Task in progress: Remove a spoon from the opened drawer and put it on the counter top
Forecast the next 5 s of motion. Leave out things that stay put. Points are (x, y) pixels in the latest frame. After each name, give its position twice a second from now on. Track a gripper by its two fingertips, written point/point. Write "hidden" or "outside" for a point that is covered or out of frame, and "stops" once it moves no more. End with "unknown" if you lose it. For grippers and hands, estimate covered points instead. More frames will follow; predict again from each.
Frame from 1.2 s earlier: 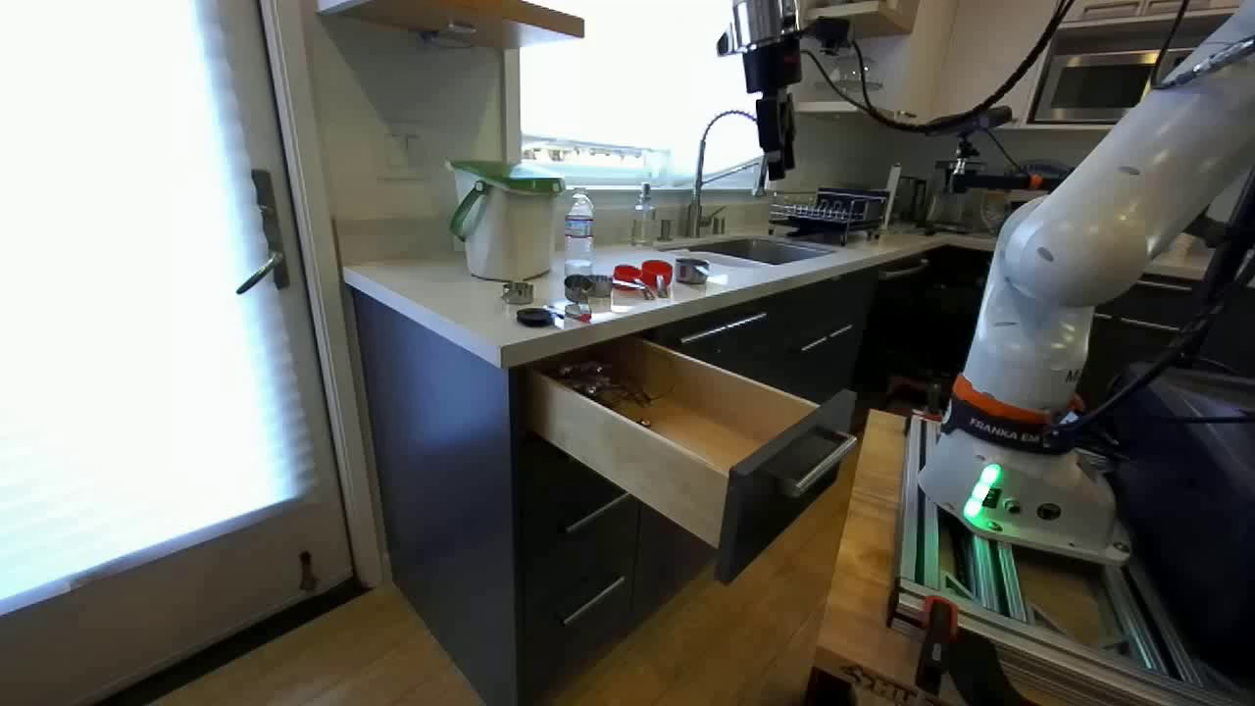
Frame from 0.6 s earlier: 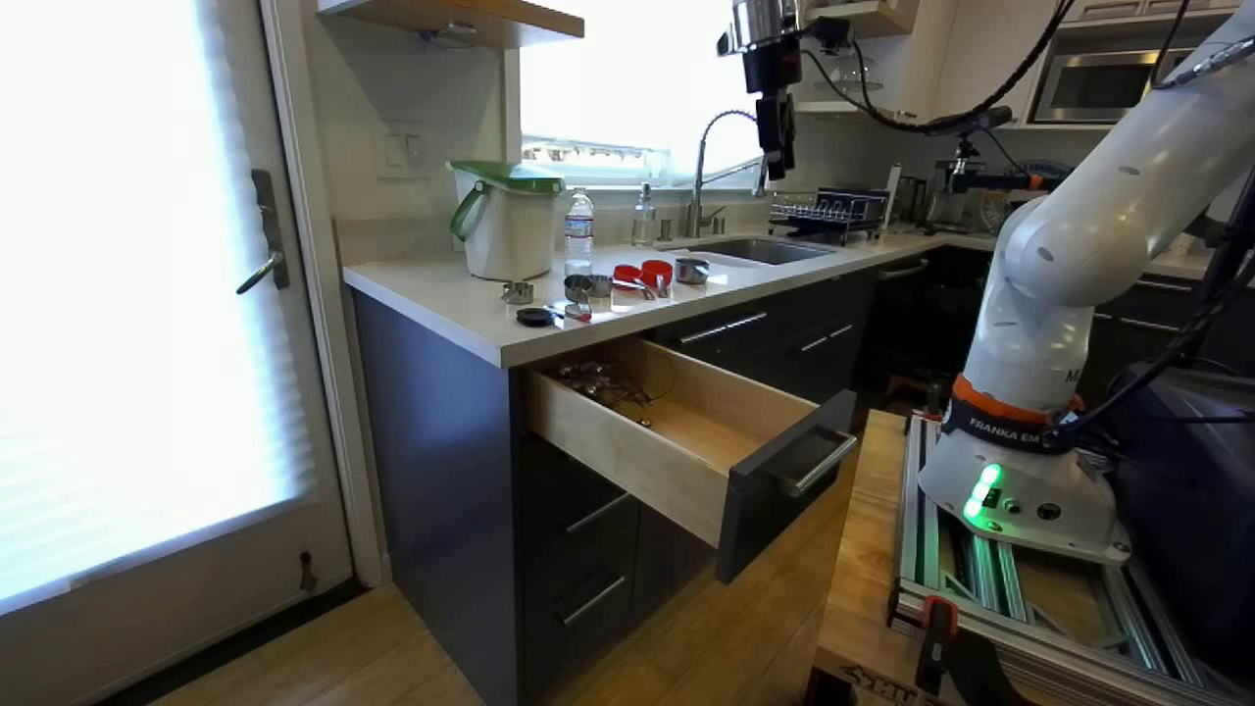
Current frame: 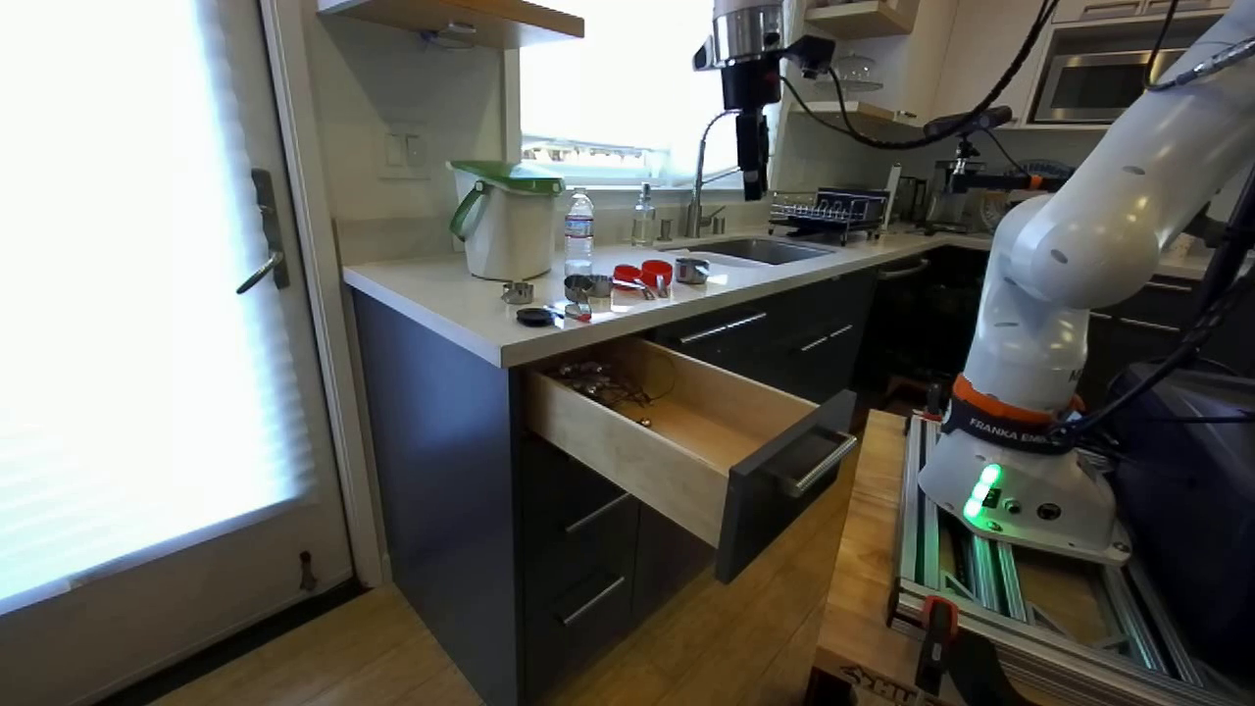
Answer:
gripper: (759, 194)/(753, 202) (718, 259)/(710, 270) (697, 315)/(687, 330) (689, 357)/(680, 378) (684, 360)/(676, 381) (665, 387)/(656, 410) (653, 406)/(645, 427) (643, 415)/(641, 422) (644, 414)/(640, 426) (640, 418)/(638, 425) (656, 407)/(655, 414)

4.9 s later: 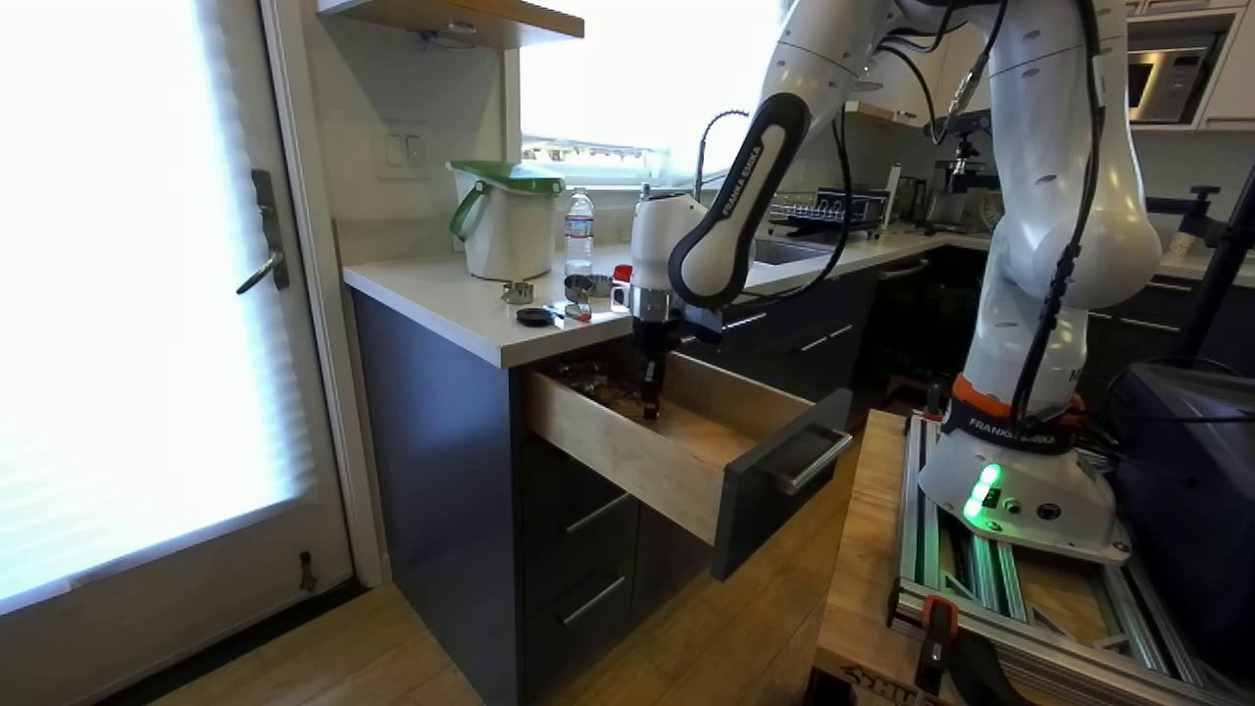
metal spoon: (624, 406) (632, 373) (626, 334) (593, 293) (572, 295) (561, 305) (556, 310) stops
gripper: (652, 411)/(651, 417) (674, 374)/(674, 379) (658, 325)/(656, 328) (622, 289)/(615, 290) (594, 298)/(584, 298) (589, 307)/(578, 309) (581, 312)/(569, 313) (579, 314)/(568, 315) (582, 305)/(551, 309) (594, 281)/(553, 288) (641, 262)/(616, 272)

